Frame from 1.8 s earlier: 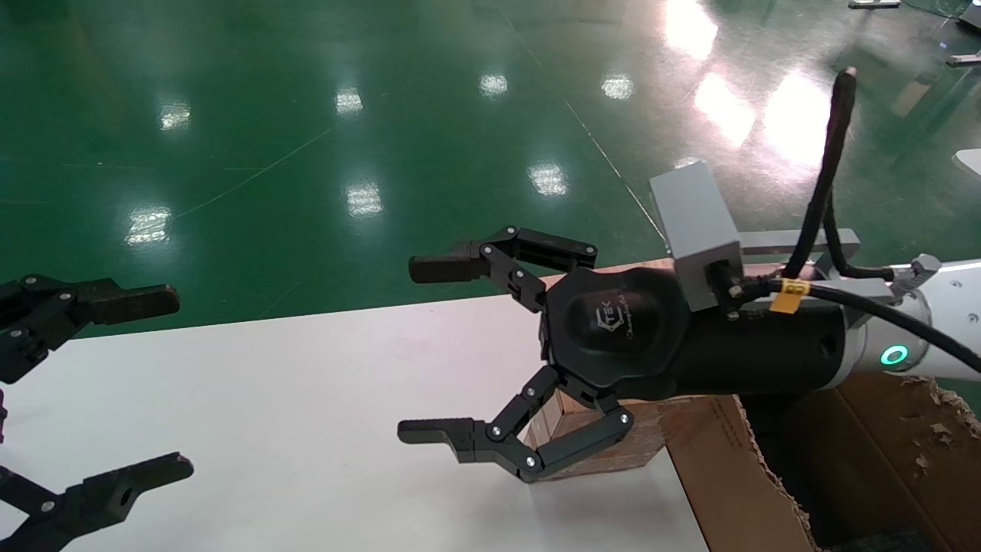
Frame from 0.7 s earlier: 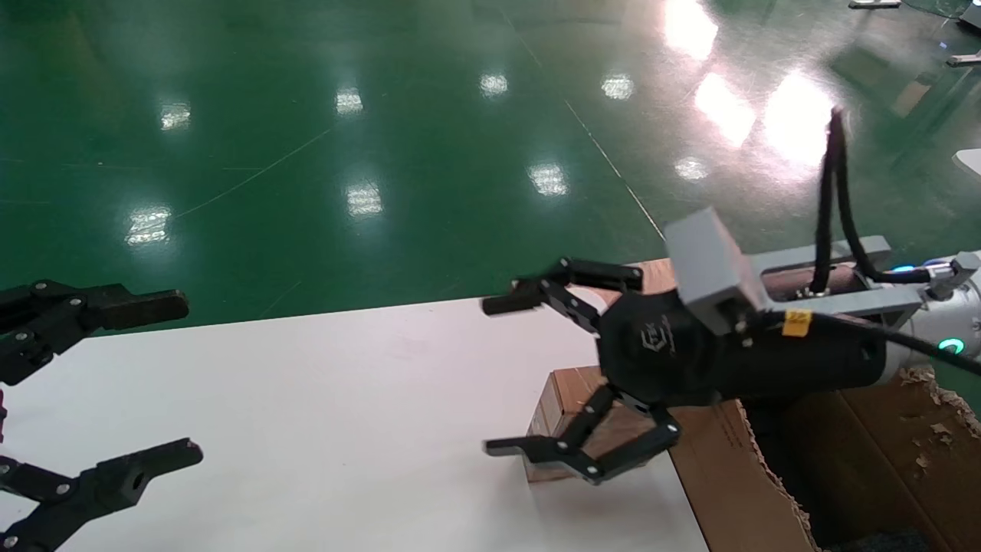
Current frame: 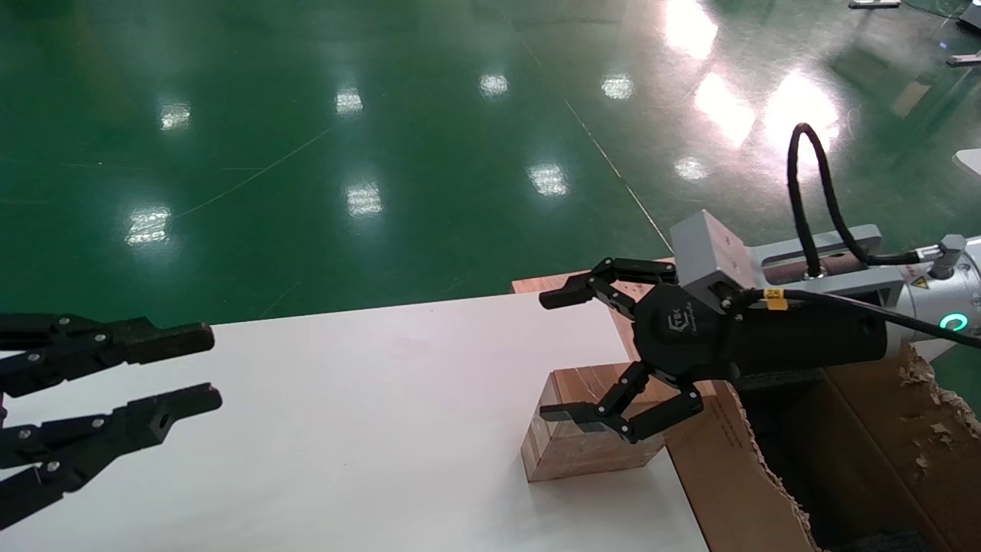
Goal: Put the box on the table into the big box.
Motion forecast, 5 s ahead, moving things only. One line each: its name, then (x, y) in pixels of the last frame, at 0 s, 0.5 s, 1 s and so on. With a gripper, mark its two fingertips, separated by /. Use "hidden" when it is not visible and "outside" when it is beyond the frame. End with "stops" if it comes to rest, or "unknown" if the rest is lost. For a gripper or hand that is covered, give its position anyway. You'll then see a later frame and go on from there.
small brown cardboard box: (604, 420) (604, 420) (604, 420) (604, 420) (604, 420) (604, 420) (604, 420) (604, 421) (605, 420) (593, 376) (762, 189)
robot's left gripper: (112, 406)/(108, 341) (118, 380)/(116, 362) (118, 375)/(117, 368) (118, 375)/(117, 368) (118, 375)/(117, 368) (118, 374)/(117, 367) (117, 377)/(117, 365) (115, 396)/(112, 348) (99, 433)/(93, 323) (83, 455)/(78, 312) (80, 458)/(76, 310)
robot's right gripper: (542, 410)/(539, 321) (560, 417)/(549, 333) (586, 418)/(574, 343) (630, 430)/(615, 359) (648, 440)/(628, 370) (644, 432)/(623, 363) (644, 433)/(622, 364) (639, 430)/(621, 371) (629, 418)/(619, 383) (626, 354)/(622, 325) (797, 209)/(806, 178)

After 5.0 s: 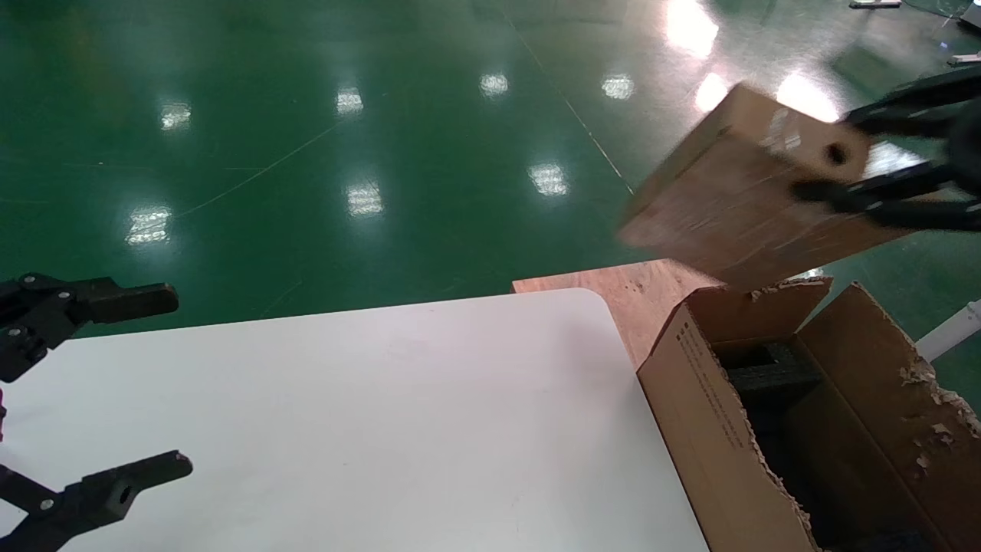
small brown cardboard box: (762, 189) (860, 300) (936, 390) (925, 397) (915, 412) (919, 431) (907, 440) (898, 436) (891, 441) (884, 444) (882, 444)
robot's right gripper: (797, 209)/(806, 178) (954, 267)/(976, 245) outside (973, 361)/outside (967, 392)/outside (964, 414)/outside (947, 420)/(971, 415) (933, 415)/(955, 409) (915, 425)/(937, 420) (903, 429)/(923, 424) (898, 432)/(919, 426)

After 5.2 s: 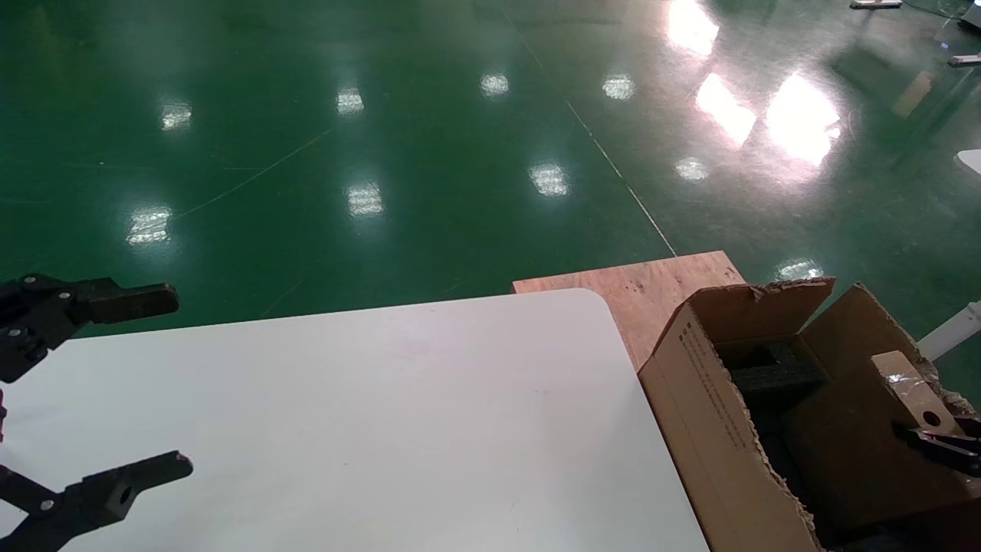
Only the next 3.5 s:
small brown cardboard box: (883, 445) (831, 471) (829, 476) stops
robot's right gripper: (900, 432)/(921, 426) (898, 433)/(928, 425) (870, 411)/(914, 393) (774, 337)/(815, 298) (683, 288)/(720, 239) (669, 281)/(706, 230) (591, 279)/(617, 215) (485, 312)/(501, 231)

